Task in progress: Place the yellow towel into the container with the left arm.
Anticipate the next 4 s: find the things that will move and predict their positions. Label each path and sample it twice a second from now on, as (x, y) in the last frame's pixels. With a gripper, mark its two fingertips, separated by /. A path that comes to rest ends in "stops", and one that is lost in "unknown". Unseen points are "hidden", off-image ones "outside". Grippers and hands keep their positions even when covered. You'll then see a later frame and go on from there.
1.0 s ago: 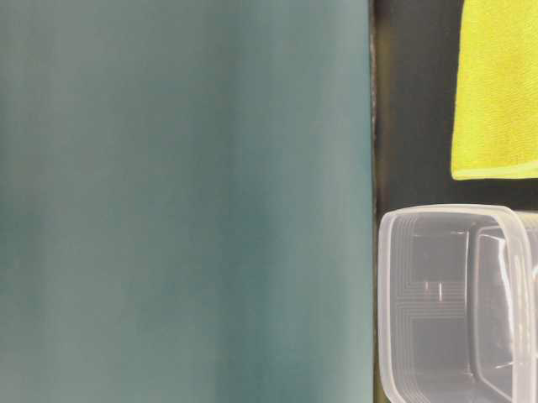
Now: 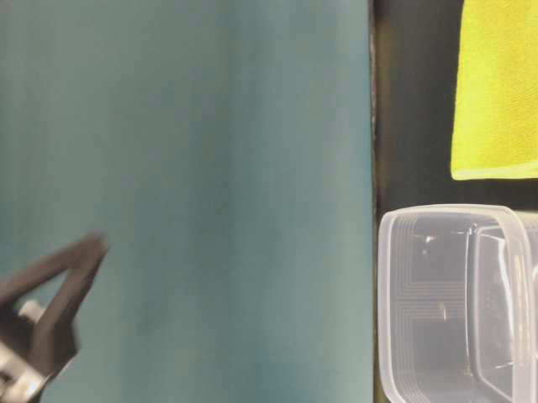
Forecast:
yellow towel: (501, 89) (501, 89) (501, 89) (500, 89) (419, 66) (216, 73) (276, 244) (360, 319) (367, 312)
black robot gripper: (103, 238)/(106, 247) (277, 127)/(267, 153) (479, 61)/(473, 70) (536, 83)/(536, 48) (388, 48)/(385, 28) (149, 71)/(141, 61) (215, 290)/(208, 276) (309, 370)/(299, 350) (314, 366)/(304, 343)

